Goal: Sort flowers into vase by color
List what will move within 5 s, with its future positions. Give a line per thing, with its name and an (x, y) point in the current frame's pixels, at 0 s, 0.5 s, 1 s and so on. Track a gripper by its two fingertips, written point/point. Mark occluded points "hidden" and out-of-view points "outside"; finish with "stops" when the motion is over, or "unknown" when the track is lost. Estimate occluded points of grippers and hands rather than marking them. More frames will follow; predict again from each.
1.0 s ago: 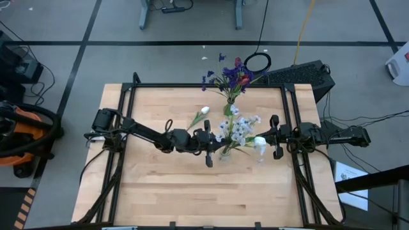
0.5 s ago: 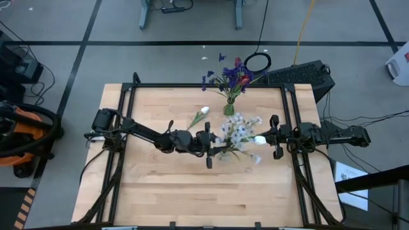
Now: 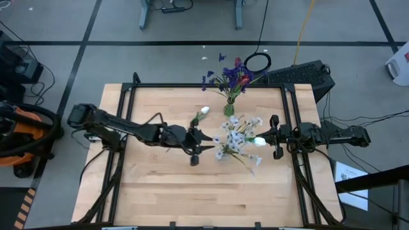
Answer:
white tulip: (191, 125) (191, 125) (191, 125) (189, 127) (189, 124) (190, 119) (201, 124) (215, 133) (221, 140) stops
robot's left gripper: (215, 140)/(215, 146) (188, 121)/(191, 125) (193, 119)/(196, 123) (192, 122)/(194, 124) (192, 128)/(192, 128) (194, 115)/(194, 115) (205, 127)/(205, 127) (216, 132)/(216, 132) (222, 141)/(222, 143) (222, 143)/(222, 147) (206, 138)/(206, 143)

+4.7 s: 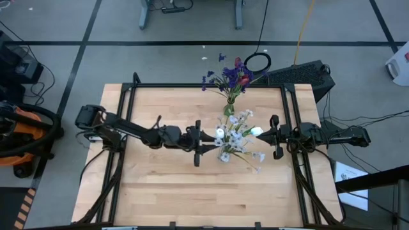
robot's left gripper: (219, 141)/(220, 146) (195, 136)/(195, 141) (172, 138)/(172, 138) (158, 135)/(158, 135) (157, 138)/(157, 138) (161, 139)/(161, 139) stops

